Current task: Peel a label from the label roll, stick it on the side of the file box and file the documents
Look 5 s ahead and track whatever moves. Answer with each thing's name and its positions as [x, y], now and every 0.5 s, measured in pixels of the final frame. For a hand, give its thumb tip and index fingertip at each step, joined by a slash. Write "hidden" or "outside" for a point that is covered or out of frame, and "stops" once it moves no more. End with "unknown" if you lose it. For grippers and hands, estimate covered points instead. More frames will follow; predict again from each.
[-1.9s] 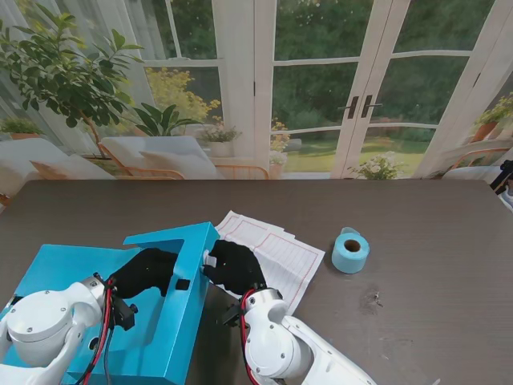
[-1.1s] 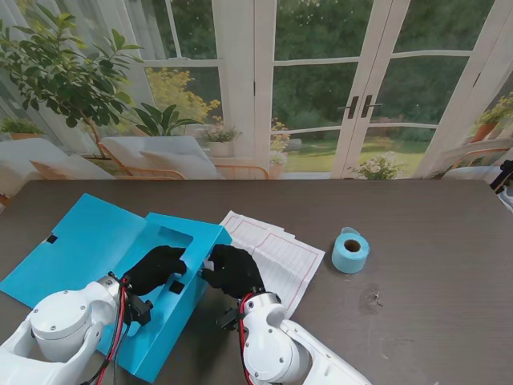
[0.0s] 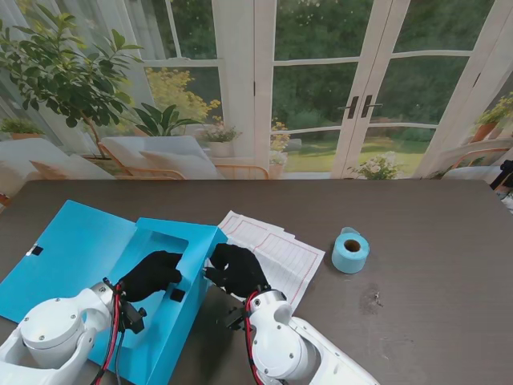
blue file box: [117, 287] [115, 291] [113, 294] [114, 297] [118, 299] [120, 299] stops
left black-gloved robot hand: [180, 278]/[188, 257] [177, 280]/[185, 257] [175, 279]/[184, 256] [173, 281]/[182, 257] [172, 282]/[181, 258] stops
right black-gloved robot hand: [204, 272]/[211, 259] [204, 268]/[211, 259] [206, 265]/[213, 257] [208, 266]/[217, 255] [207, 269]/[219, 255] [209, 269]/[219, 256] [213, 265]/[220, 256] [216, 268]/[220, 260] [215, 274]/[219, 260] [215, 274]/[220, 257] [222, 264]/[228, 249]

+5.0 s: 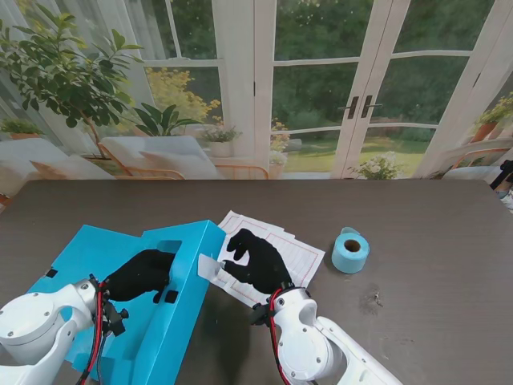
blue file box: [123, 299] [121, 299] [120, 299] [118, 301] [112, 301] [96, 301] [88, 300] stops
small white label: [208, 267] [208, 265] [207, 265] [205, 265] [200, 264] [187, 259] stops
left black-gloved robot hand: [168, 282]/[180, 257] [169, 279]/[180, 255] [169, 279]/[180, 255] [168, 281]/[179, 256] [166, 278]/[175, 256] [157, 269]/[163, 255] [158, 265]/[162, 255] [162, 265]/[164, 256] [156, 269]/[159, 259] [145, 257]/[148, 245] [161, 239]/[171, 217]
right black-gloved robot hand: [222, 264]/[228, 249] [217, 268]/[216, 261] [209, 278]/[201, 271] [204, 277]/[196, 272] [209, 272]/[198, 265] [228, 262]/[219, 254] [238, 259]/[229, 251] [243, 257]/[235, 250] [243, 258]/[235, 250] [244, 257]/[238, 249] [255, 250]/[250, 241]

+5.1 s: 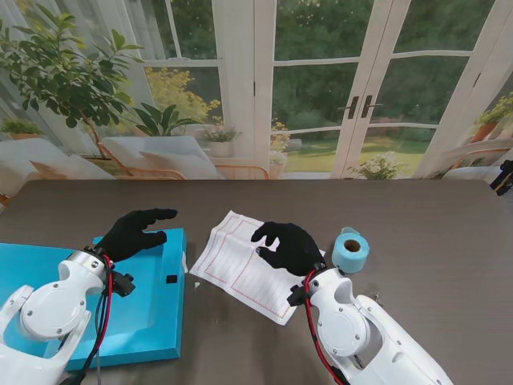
red-lined paper sheet: [275, 275] [275, 275] [275, 275] [275, 275] [275, 275] [275, 275] [273, 275] [268, 273] [265, 272] [261, 271] [257, 270]
left black-gloved robot hand: [164, 237]/[176, 213] [189, 247]/[203, 214] [194, 252]/[207, 219] [193, 255]/[205, 223] [193, 256]/[207, 224] [193, 257]/[207, 226] [193, 257]/[207, 226] [193, 257]/[208, 228] [193, 256]/[208, 229] stops
right black-gloved robot hand: [257, 249]/[252, 240] [272, 253]/[269, 237] [298, 268]/[290, 242] [314, 278]/[298, 250] [315, 283]/[294, 251] [312, 286]/[290, 252] [309, 285]/[290, 254] [304, 278]/[290, 257] [300, 273]/[288, 260] [296, 268]/[285, 257] [290, 263]/[279, 251]

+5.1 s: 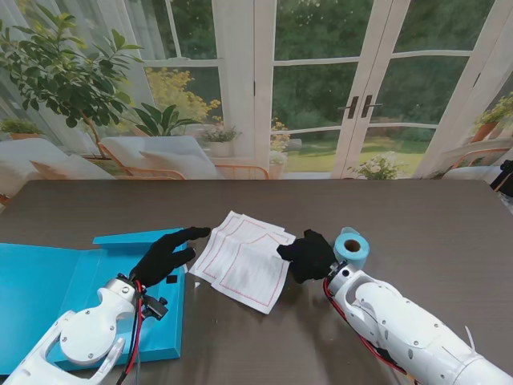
red-lined paper sheet: [256, 270] [255, 268] [254, 266] [252, 262] [252, 254] [247, 236] [237, 233] [232, 233] [233, 232] [232, 233] [225, 237]
left black-gloved robot hand: [194, 252]/[210, 231] [194, 250]/[209, 229] [192, 249]/[207, 229] [191, 248]/[205, 229] [193, 243]/[205, 226] [201, 236]/[211, 223] [203, 232]/[210, 223] [204, 231]/[208, 224] [205, 233]/[206, 223] [203, 235]/[202, 223] [193, 239]/[191, 225]
right black-gloved robot hand: [289, 261]/[278, 250] [286, 257]/[277, 245] [282, 250]/[272, 237] [277, 242]/[268, 227] [277, 229]/[268, 214] [279, 207]/[270, 190] [273, 204]/[264, 186] [270, 208]/[260, 188] [271, 215]/[258, 193] [272, 220]/[257, 193] [272, 222]/[257, 181]

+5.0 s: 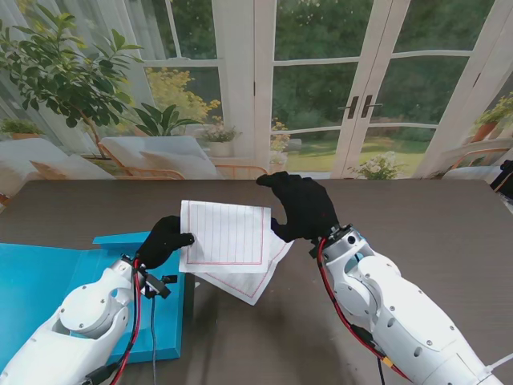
red-lined paper sheet: [225, 237] [191, 247] [146, 277] [120, 285] [111, 294] [117, 297] [124, 296] [126, 295] stops
left black-gloved robot hand: [193, 239]/[191, 225] [160, 247]/[157, 233] [117, 275]/[115, 260] [95, 296]/[91, 282] [88, 311]/[82, 298] [90, 310]/[81, 296] [93, 305]/[83, 291] [92, 302]/[83, 289] [106, 291]/[101, 275] [145, 267]/[151, 241] [181, 247]/[196, 214]
right black-gloved robot hand: [272, 222]/[257, 181] [268, 224]/[261, 185] [268, 231]/[261, 195] [267, 236]/[261, 201] [266, 240]/[260, 206] [266, 242]/[260, 208] [266, 243]/[260, 210] [266, 244]/[260, 211] [266, 246]/[260, 213] [266, 247]/[260, 215] [266, 250]/[261, 218]

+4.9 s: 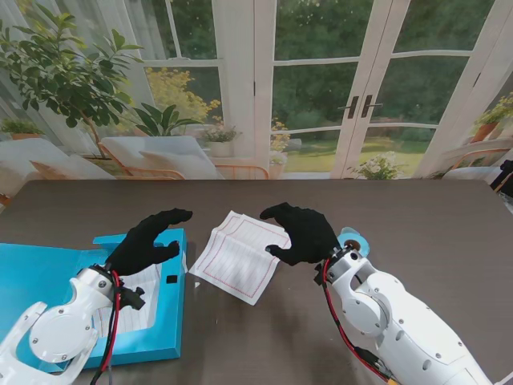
left black-gloved robot hand: [177, 247]/[192, 213] [199, 248]/[212, 214] [199, 250]/[212, 216] [199, 252]/[212, 218] [199, 253]/[213, 220] [200, 253]/[214, 222] [202, 253]/[216, 224] [202, 249]/[216, 223] [202, 248]/[217, 224] [200, 247]/[213, 224] [193, 245]/[204, 224]
right black-gloved robot hand: [266, 249]/[261, 217] [266, 254]/[261, 224] [272, 261]/[262, 230] [277, 267]/[263, 236] [279, 270]/[262, 241] [274, 268]/[258, 245] [271, 262]/[257, 248] [269, 258]/[257, 247] [266, 252]/[255, 241] [264, 241]/[252, 229] [265, 230]/[255, 217]

